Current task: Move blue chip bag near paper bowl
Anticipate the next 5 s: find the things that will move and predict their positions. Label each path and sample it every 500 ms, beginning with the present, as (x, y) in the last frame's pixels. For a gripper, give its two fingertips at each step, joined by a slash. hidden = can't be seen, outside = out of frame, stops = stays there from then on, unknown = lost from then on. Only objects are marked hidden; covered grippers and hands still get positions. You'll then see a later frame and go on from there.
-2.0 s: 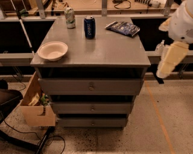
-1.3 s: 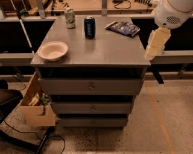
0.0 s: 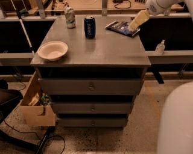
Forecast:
blue chip bag: (123, 29) (123, 29) (123, 29) (123, 29) (122, 28) (120, 28) (118, 28) (118, 25) (121, 20) (128, 15) (129, 14)
robot gripper: (129, 29)/(130, 23) (122, 29)/(124, 23) (114, 29)/(118, 23) (109, 31)/(114, 24) (111, 34)/(115, 26) (113, 36)/(117, 29) (119, 34)/(121, 30) (125, 29)/(126, 27) (133, 21)/(134, 19) (140, 15)/(141, 13) (142, 13)/(143, 10)

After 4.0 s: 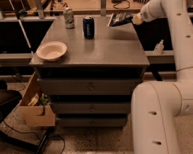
blue chip bag: (121, 20) (128, 15) (129, 14) (131, 10) (134, 16) (130, 15) (126, 16) (121, 18) (111, 23) (99, 35) (95, 43)
robot gripper: (133, 21)/(134, 19) (140, 15)/(141, 13) (142, 13)/(143, 10) (145, 10)/(145, 7) (149, 14)/(150, 12) (145, 14)/(146, 11) (141, 16)/(142, 13) (137, 18)/(137, 15) (127, 22)/(128, 19) (116, 32)/(117, 27) (110, 39)/(111, 34)

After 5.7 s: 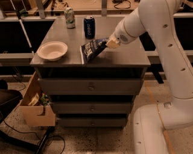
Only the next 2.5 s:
blue chip bag: (94, 49) (88, 50) (81, 54) (83, 56) stops
robot gripper: (106, 45)/(108, 42) (100, 46)/(101, 43) (91, 48)/(93, 45) (85, 59)/(88, 48) (90, 57)/(93, 47) (101, 50)/(103, 43)

